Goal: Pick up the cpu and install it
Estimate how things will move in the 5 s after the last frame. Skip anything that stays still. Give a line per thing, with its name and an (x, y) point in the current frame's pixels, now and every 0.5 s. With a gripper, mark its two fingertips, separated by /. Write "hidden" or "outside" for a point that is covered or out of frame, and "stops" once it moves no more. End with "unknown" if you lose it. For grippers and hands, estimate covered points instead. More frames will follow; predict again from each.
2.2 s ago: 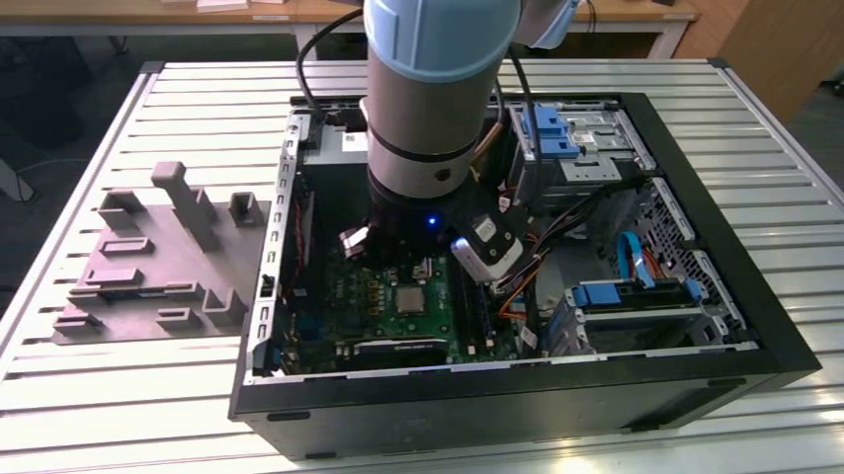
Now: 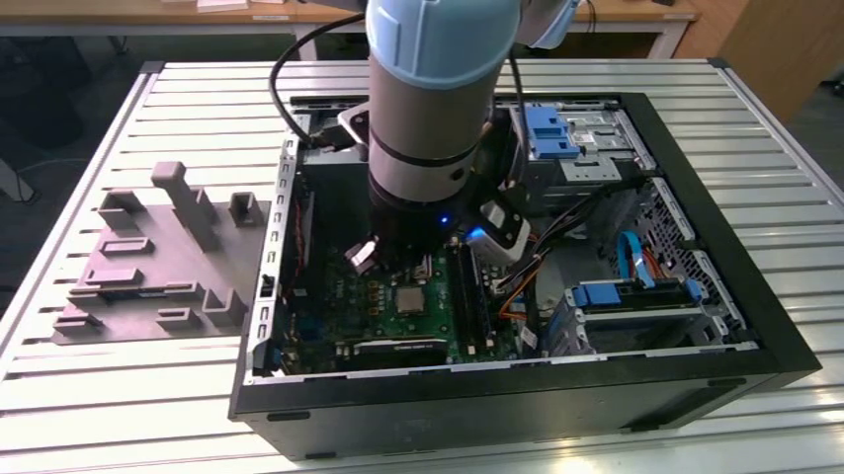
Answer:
gripper: (409, 282)/(408, 282) (414, 276)/(414, 277) (419, 271)/(419, 272) (421, 266)/(421, 266) (422, 264)/(421, 265) (420, 266)/(420, 266) (428, 264)/(428, 265) (433, 260)/(433, 261) (436, 253)/(436, 254) (437, 247)/(437, 248) (440, 245)/(440, 246)

